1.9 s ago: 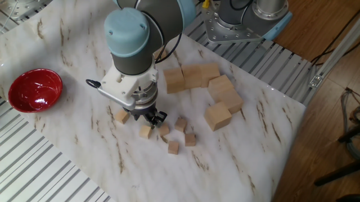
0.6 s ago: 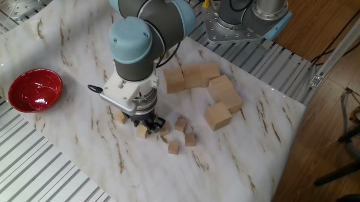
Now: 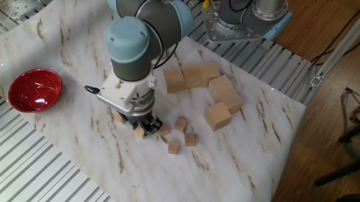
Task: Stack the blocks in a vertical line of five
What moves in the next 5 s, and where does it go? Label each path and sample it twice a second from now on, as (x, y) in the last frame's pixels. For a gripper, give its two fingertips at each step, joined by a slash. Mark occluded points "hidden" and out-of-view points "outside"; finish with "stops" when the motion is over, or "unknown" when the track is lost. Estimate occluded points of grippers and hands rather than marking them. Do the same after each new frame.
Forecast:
small pale wooden cube: (140, 131) (137, 131) (133, 127) (126, 121) (118, 115) (115, 112) stops
gripper: (147, 133)/(137, 128) (143, 133)/(136, 129) (138, 129)/(132, 125) (132, 121)/(126, 118) (125, 114)/(119, 111) (121, 112)/(115, 109) stops

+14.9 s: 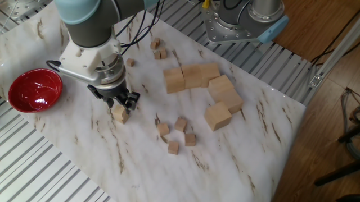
small tan wooden cube: (163, 129) (163, 129) (163, 129) (163, 129) (163, 129) (163, 129) (162, 130) (159, 131) (157, 131) (154, 131) (151, 131)
gripper: (129, 111)/(113, 106) (139, 114)/(123, 108) (157, 117)/(141, 112) (168, 119)/(151, 114) (174, 121)/(158, 117) (173, 124)/(158, 121) (170, 126)/(157, 123) (168, 128)/(151, 125) (164, 131)/(149, 128) (159, 133)/(148, 131) (155, 131)/(149, 130)

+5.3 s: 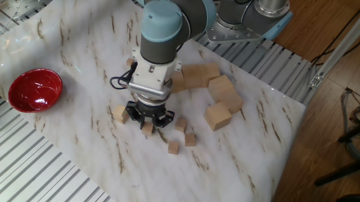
small tan wooden cube: (147, 128) (135, 121) (121, 112) (111, 107) (110, 107) (110, 107) (111, 107) (113, 108) stops
gripper: (152, 130)/(146, 128) (140, 124)/(134, 122) (128, 115)/(122, 113) (119, 108)/(113, 106) (115, 107)/(110, 105) (115, 108)/(111, 106) (116, 108)/(112, 106) (118, 108)/(114, 106) stops

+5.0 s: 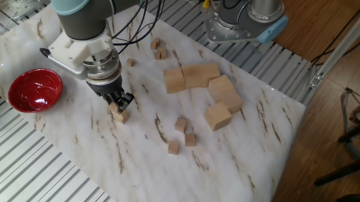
gripper: (120, 109)/(116, 107) (120, 109)/(116, 107) (120, 109)/(116, 107) (121, 109)/(116, 107) (122, 110)/(115, 106) (124, 110)/(113, 105) (126, 110)/(113, 104) (127, 109)/(113, 104) (126, 107)/(112, 102) (124, 103)/(110, 98) (129, 99)/(114, 94)

